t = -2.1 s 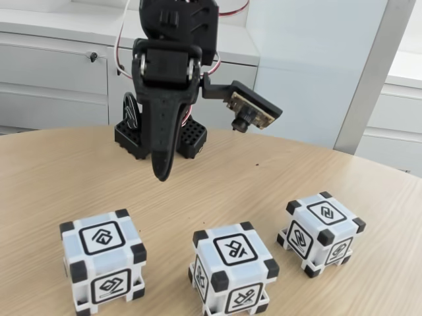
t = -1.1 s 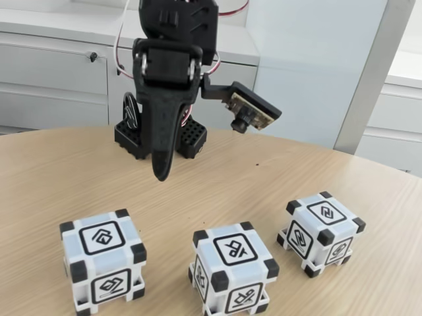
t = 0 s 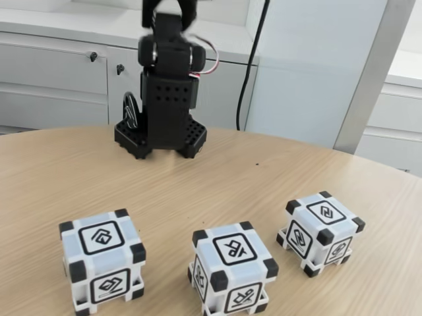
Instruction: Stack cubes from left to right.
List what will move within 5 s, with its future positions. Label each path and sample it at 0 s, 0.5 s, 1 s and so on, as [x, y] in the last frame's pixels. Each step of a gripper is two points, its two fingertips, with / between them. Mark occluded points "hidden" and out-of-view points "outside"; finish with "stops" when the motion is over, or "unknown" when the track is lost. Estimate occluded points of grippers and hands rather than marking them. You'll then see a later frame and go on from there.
white cube with paperclip symbol: [321, 233] [321, 233] [321, 233] [321, 233] [321, 233] [321, 233] [321, 233] [320, 233] [319, 234] [328, 216] [339, 193]
black robot gripper: outside [304, 29]/[294, 22] [388, 105]/[308, 98] [355, 178]/[292, 139] [386, 208]/[311, 167] [343, 256]/[284, 198] [339, 265]/[282, 205] [337, 269]/[282, 213] [334, 273]/[283, 221] [348, 253]/[291, 208] [367, 228]/[301, 190]

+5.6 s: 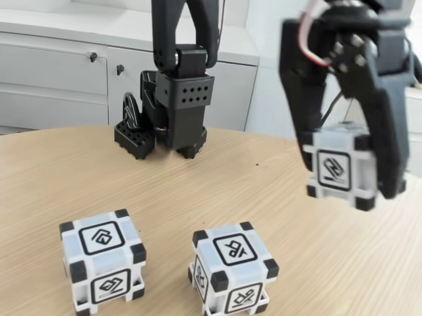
white cube with paperclip symbol: [353, 166] [232, 169] [111, 172] [121, 173] [112, 168] [98, 185] [95, 205] [95, 209] stops
black robot gripper: [389, 197]/[314, 169] [236, 204]/[212, 173] [83, 212]/[111, 178] [100, 218]/[121, 181] [90, 212]/[113, 176] [76, 231]/[102, 189] [75, 262]/[101, 206] [71, 276]/[97, 202] [105, 249]/[117, 184] [195, 232]/[172, 174] [243, 248]/[193, 186]

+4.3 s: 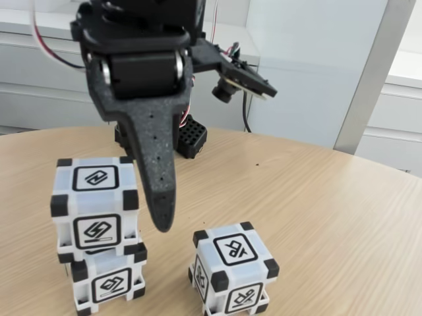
white cube with crossed symbol: [233, 271] [233, 271] [233, 271] [233, 271] [233, 271] [233, 271] [233, 271] [231, 268] [222, 254] [233, 233] [259, 159]
black robot gripper: [164, 230]/[154, 173] [224, 242]/[184, 181] [272, 258]/[205, 193] [320, 275]/[226, 205] [311, 292]/[233, 211] [285, 304]/[226, 219] [274, 306]/[226, 219] [260, 315]/[226, 238] [247, 292]/[223, 234] [261, 269]/[234, 215] [300, 186]/[256, 154]

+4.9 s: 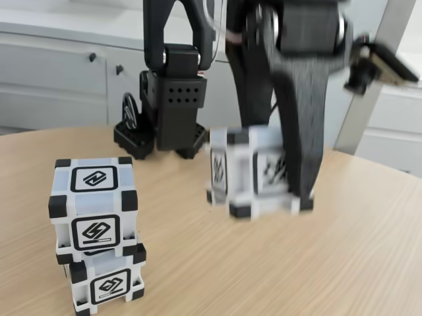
white cube with crossed symbol: [260, 171] [251, 110] [195, 88] [129, 77] [114, 76] [81, 75] [73, 87] [76, 113] [81, 120] [87, 128] [94, 138]
black robot gripper: [303, 199]/[258, 165] [291, 135]/[247, 111] [227, 117]/[200, 97] [154, 110]/[148, 91] [141, 109]/[138, 89] [107, 107]/[114, 88] [99, 118]/[109, 98] [102, 144]/[111, 119] [109, 151]/[115, 125] [136, 153]/[127, 128] [168, 156]/[140, 131]

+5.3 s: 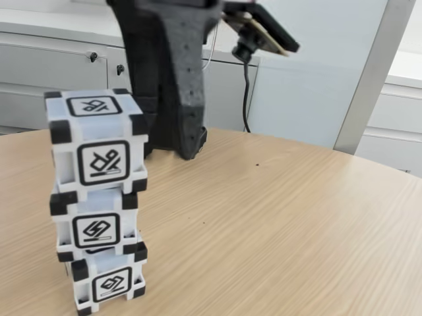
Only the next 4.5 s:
black robot gripper: [189, 158]/[148, 133] [234, 156]/[193, 131] [226, 143]/[217, 133] outside outside outside outside [212, 168]/[208, 161] [204, 193]/[201, 186] [204, 195]/[200, 188]

